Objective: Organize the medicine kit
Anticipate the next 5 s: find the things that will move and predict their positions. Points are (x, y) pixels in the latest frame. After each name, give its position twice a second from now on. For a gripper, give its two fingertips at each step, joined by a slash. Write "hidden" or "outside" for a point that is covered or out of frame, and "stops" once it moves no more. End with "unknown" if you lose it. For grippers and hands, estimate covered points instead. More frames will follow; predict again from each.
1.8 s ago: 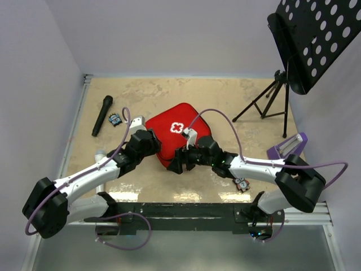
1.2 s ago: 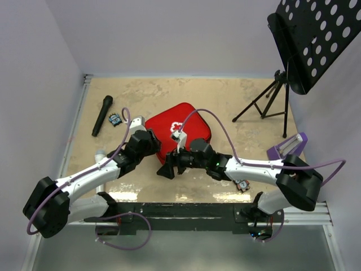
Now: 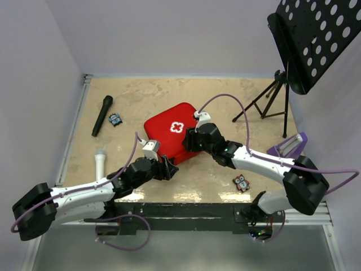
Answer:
robot's left gripper: (168, 166)/(178, 168) (170, 162)/(179, 163) (167, 159)/(175, 159) (167, 156)/(175, 157) (169, 156)/(174, 156) (168, 155)/(170, 155) (169, 154)/(169, 154) (171, 153)/(171, 153) (175, 155)/(175, 155) (181, 159)/(181, 159) (183, 161)/(183, 161)
robot's right gripper: (183, 142)/(191, 140) (183, 143)/(191, 141) (182, 144)/(190, 142) (181, 144)/(190, 142) (181, 144)/(189, 142) (180, 144)/(189, 142) (178, 145)/(191, 142) (186, 156)/(199, 157) (191, 144)/(203, 150) (208, 137)/(218, 143) (210, 132)/(215, 135)

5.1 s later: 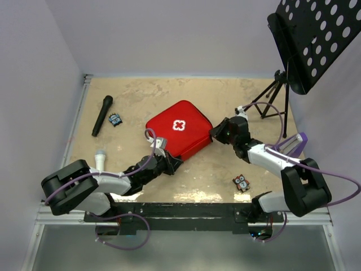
red first-aid kit: (179, 131) (177, 131) (175, 133) (174, 132) (177, 130) (181, 129) (182, 128) (178, 128) (174, 131) stops
robot's left gripper: (183, 161)/(183, 161) (176, 163)/(176, 163) (166, 163)/(166, 163) (168, 163)/(168, 163) (177, 162)/(177, 162) (193, 160)/(193, 160) (198, 158)/(198, 158) (196, 158)/(196, 158) (190, 160)/(190, 160) (185, 160)/(185, 160) (170, 160)/(170, 160)
robot's right gripper: (211, 132)/(213, 133) (212, 129)/(212, 129) (210, 129)/(210, 129) (209, 127)/(216, 129) (201, 147)/(212, 149) (195, 147)/(204, 150) (196, 149)/(202, 152) (196, 149)/(196, 149) (195, 150)/(195, 150) (194, 151)/(194, 151) (197, 148)/(197, 148)

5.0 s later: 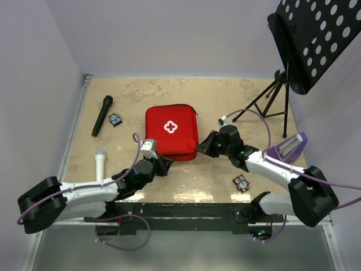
robot's left gripper: (171, 160)/(171, 160) (160, 162)/(160, 162) (151, 170)/(151, 170) (149, 165)/(153, 164) (154, 163)/(163, 164) (151, 158)/(159, 159) (149, 156)/(156, 156) (156, 155)/(160, 155) (159, 155)/(159, 155) (163, 156)/(163, 156) (175, 161)/(175, 161)
robot's right gripper: (197, 148)/(197, 148) (207, 140)/(207, 140) (220, 127)/(224, 128) (200, 143)/(209, 145) (190, 147)/(199, 148) (189, 143)/(199, 144) (189, 142)/(198, 143) (189, 142)/(198, 143) (190, 141)/(199, 142) (189, 153)/(199, 155) (187, 150)/(196, 154)

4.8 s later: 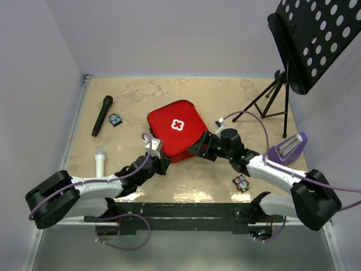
robot's left gripper: (171, 160)/(171, 160) (177, 162)/(177, 162) (172, 162)/(172, 162) (164, 160)/(164, 160) (173, 161)/(173, 161) (184, 160)/(184, 160) (181, 161)/(181, 161) (165, 154)/(165, 154) (149, 146)/(149, 146) (146, 143)/(146, 143) (133, 149)/(140, 146)
robot's right gripper: (187, 150)/(196, 154) (192, 150)/(192, 150) (193, 150)/(193, 150) (203, 145)/(205, 146) (193, 143)/(201, 147) (196, 140)/(197, 141) (197, 140)/(197, 140) (197, 140)/(197, 140) (198, 140)/(198, 140) (199, 139)/(199, 139) (201, 137)/(208, 139)

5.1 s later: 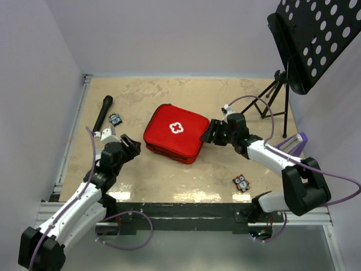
red first-aid kit: (176, 134) (176, 134) (179, 134) (183, 136) (186, 145) (186, 148) (186, 149) (186, 149) (189, 145) (193, 143) (185, 143)
robot's left gripper: (130, 148)/(139, 143) (148, 122)/(157, 119) (153, 121)/(158, 120) (160, 129)/(160, 129) (158, 144)/(159, 143) (145, 125)/(154, 122) (157, 112)/(163, 110) (168, 117)/(173, 116) (174, 123)/(176, 123) (168, 137)/(169, 137) (165, 156)/(166, 156)
robot's right gripper: (201, 137)/(209, 139) (204, 138)/(214, 139) (205, 146)/(214, 148) (209, 143)/(218, 145) (214, 140)/(226, 142) (215, 128)/(221, 128) (204, 153)/(204, 153) (198, 172)/(198, 172) (207, 162)/(207, 162) (220, 143)/(220, 143) (200, 121)/(201, 121)

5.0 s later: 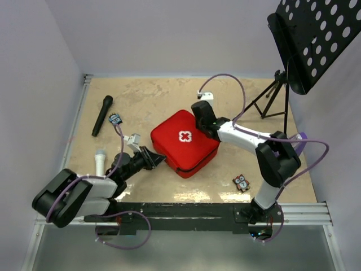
red first-aid kit: (185, 143) (176, 143) (176, 143) (176, 143) (176, 143) (177, 142) stops
robot's left gripper: (165, 156)/(166, 156) (156, 158)/(158, 157) (155, 149)/(161, 149) (166, 164)/(175, 170) (174, 168)/(182, 173) (178, 167)/(185, 171) (183, 167)/(188, 171) (186, 168)/(191, 172) (196, 166)/(200, 170) (193, 165)/(196, 171) (171, 129)/(185, 132)
robot's right gripper: (200, 121)/(201, 121) (185, 114)/(192, 114) (185, 141)/(198, 139) (193, 155)/(204, 154) (192, 158)/(203, 156) (192, 158)/(202, 157) (192, 158)/(202, 157) (195, 157)/(198, 157) (195, 157)/(198, 157) (193, 156)/(202, 156) (189, 163)/(197, 161)

